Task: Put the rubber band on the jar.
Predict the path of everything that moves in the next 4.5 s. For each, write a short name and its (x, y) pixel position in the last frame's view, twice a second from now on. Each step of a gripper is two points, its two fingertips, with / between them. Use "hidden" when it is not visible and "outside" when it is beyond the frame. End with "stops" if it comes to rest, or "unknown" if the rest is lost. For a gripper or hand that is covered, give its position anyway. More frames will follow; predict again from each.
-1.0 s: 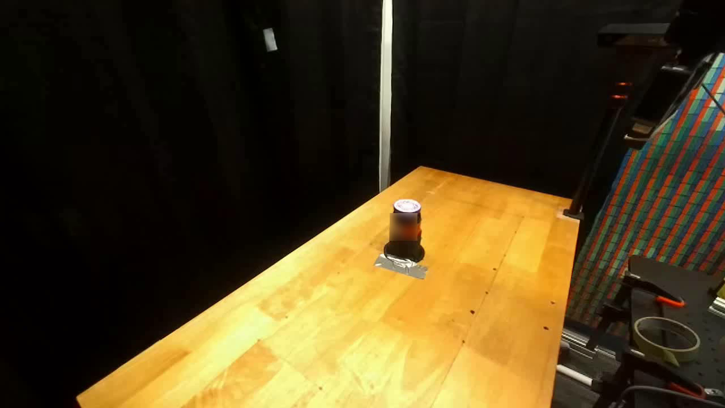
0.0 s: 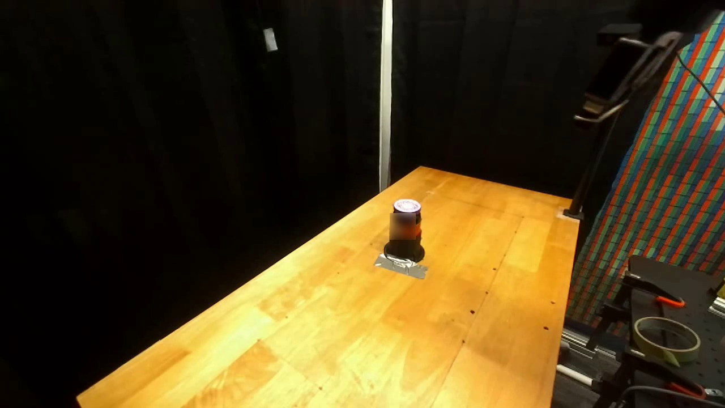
thin tan rubber band: (585, 108) (490, 120) (407, 135) (405, 158) (403, 182) (403, 199) (407, 204) (413, 210) (422, 224) (417, 221)
gripper: (608, 110)/(584, 127) (484, 122)/(453, 128) (432, 151)/(401, 161) (418, 175)/(386, 186) (415, 188)/(383, 197) (417, 197)/(386, 206) (419, 206)/(387, 214) (428, 208)/(394, 216) (442, 223)/(407, 231) (434, 222)/(415, 224)

